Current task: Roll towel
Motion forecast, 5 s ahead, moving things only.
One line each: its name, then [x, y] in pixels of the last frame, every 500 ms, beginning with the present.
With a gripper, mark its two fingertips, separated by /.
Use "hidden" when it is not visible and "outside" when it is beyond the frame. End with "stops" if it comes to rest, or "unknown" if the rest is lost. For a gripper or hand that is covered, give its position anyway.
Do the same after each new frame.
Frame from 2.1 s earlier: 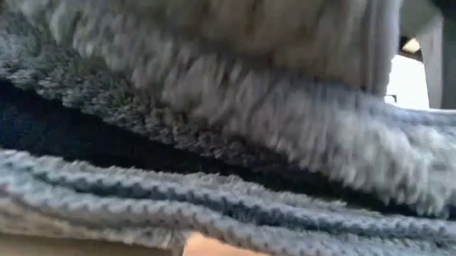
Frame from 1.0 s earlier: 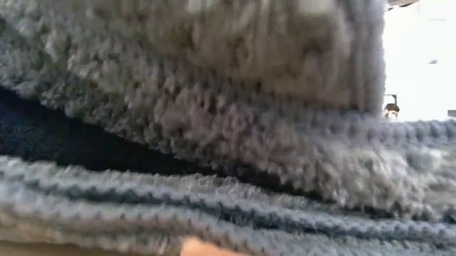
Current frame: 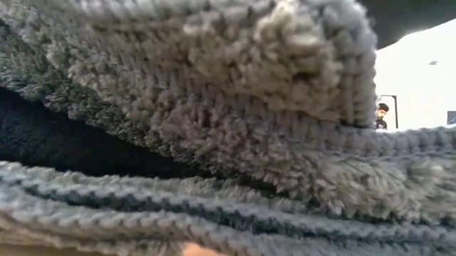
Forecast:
gray fluffy towel: [214, 132] [214, 134] [214, 134] [200, 166] [203, 174] [203, 174] [200, 174] [164, 167] [160, 167] [164, 171] [166, 144]
robot's right gripper: outside/[299, 58] [255, 107]/[236, 104] [421, 138]/[419, 137] outside [415, 29]/[386, 46] outside/[303, 151] outside/[255, 177] [266, 241]/[263, 234] [258, 255]/[257, 253] outside outside

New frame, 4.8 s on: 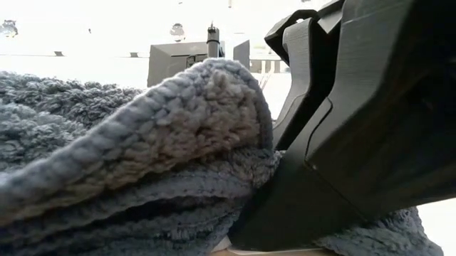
gray fluffy towel: [164, 169] [170, 105] [177, 81] [201, 87] [203, 87] [202, 90] [213, 111] [219, 129] [219, 142] [217, 148] [217, 150]
robot's right gripper: outside outside outside outside outside outside outside outside [444, 146]/[444, 146] [413, 161]/[407, 168] [422, 165]/[414, 173]

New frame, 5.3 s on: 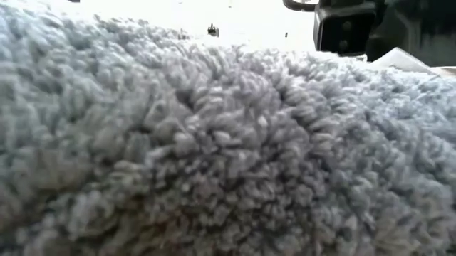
gray fluffy towel: [217, 151] [217, 152] [217, 155] [217, 155] [217, 155] [217, 155] [217, 156] [217, 161] [217, 168] [218, 154] [219, 112]
robot's right gripper: [420, 120]/[403, 145] [416, 89]/[381, 136] [379, 29]/[353, 86] outside outside outside/[454, 21] outside outside/[431, 137] outside/[398, 213] outside outside

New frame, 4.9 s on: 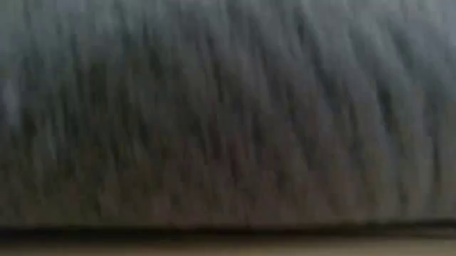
gray fluffy towel: [221, 114] [214, 103] [206, 135] [195, 145] [185, 140] [177, 137] [177, 137] [179, 144] stops
robot's left gripper: outside outside outside outside [18, 84]/[8, 72] outside outside outside [47, 52]/[43, 39] [77, 40]/[70, 22] outside
robot's right gripper: outside outside [323, 115]/[322, 117] [303, 132]/[304, 147] [271, 66]/[273, 92] [263, 62]/[265, 87] outside/[192, 12] [131, 92]/[131, 92] [151, 119]/[151, 119] [124, 11]/[127, 17] outside

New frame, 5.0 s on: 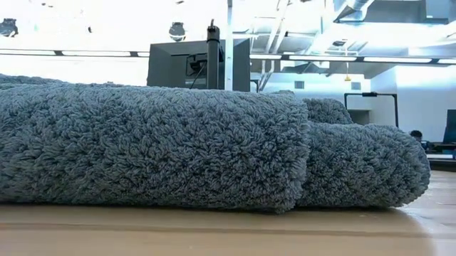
gray fluffy towel: [182, 145] [182, 145] [182, 145] [181, 146] [180, 146] [180, 146] [178, 147] [180, 149] [187, 142] [209, 114] [200, 121]
robot's right gripper: outside outside outside [324, 66]/[282, 78] [334, 169]/[298, 140] [370, 111]/[308, 98] [295, 182]/[270, 151] [299, 240]/[272, 196] [356, 225]/[354, 224] outside [377, 2]/[377, 2]

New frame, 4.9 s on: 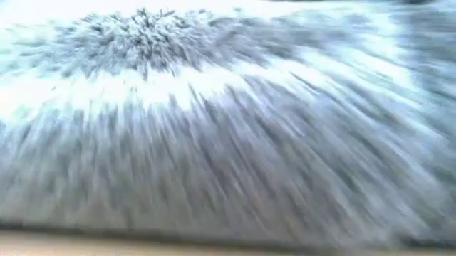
gray fluffy towel: [207, 117] [175, 134] [157, 139] [146, 132] [142, 129] stops
robot's left gripper: outside [37, 120]/[37, 120] [74, 138]/[72, 134] [113, 102]/[113, 96] [105, 101]/[105, 97] [116, 71]/[115, 65] [101, 94]/[99, 91] [116, 88]/[114, 84] [108, 76]/[100, 67] [63, 55]/[37, 37] [75, 86]/[49, 84]
robot's right gripper: outside [278, 99]/[278, 99] [259, 133]/[263, 141] [243, 79]/[248, 106] [208, 30]/[208, 61] outside/[184, 10] [180, 3]/[183, 32] [176, 1]/[180, 30] outside/[190, 31] [221, 18]/[230, 45] [203, 55]/[218, 73]

